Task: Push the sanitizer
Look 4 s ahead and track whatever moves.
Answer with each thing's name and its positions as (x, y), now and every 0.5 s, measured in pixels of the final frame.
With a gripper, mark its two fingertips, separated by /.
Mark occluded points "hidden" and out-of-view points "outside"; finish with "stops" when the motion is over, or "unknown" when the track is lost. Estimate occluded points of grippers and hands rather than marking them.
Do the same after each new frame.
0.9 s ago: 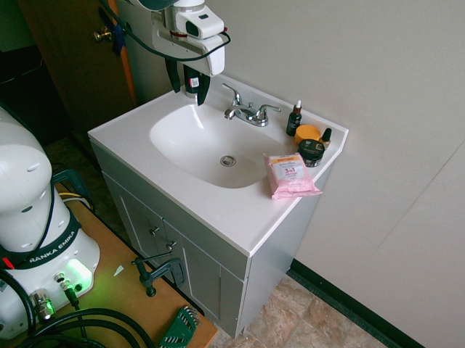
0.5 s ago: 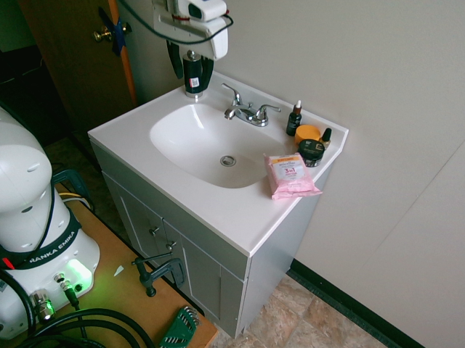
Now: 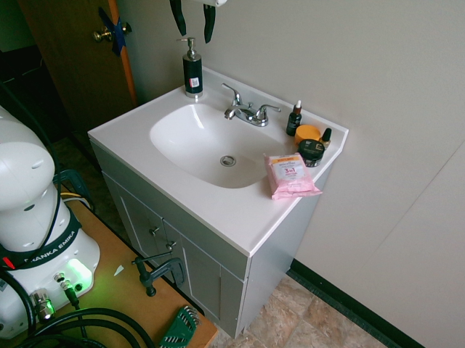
gripper: (210, 41)/(187, 33) (208, 19)/(189, 13) (198, 18)/(188, 15) (192, 27)/(191, 27) (191, 35)/(191, 35) (191, 36)/(191, 36) (189, 37)/(189, 37) (210, 7)/(210, 7) (216, 58)/(211, 55)

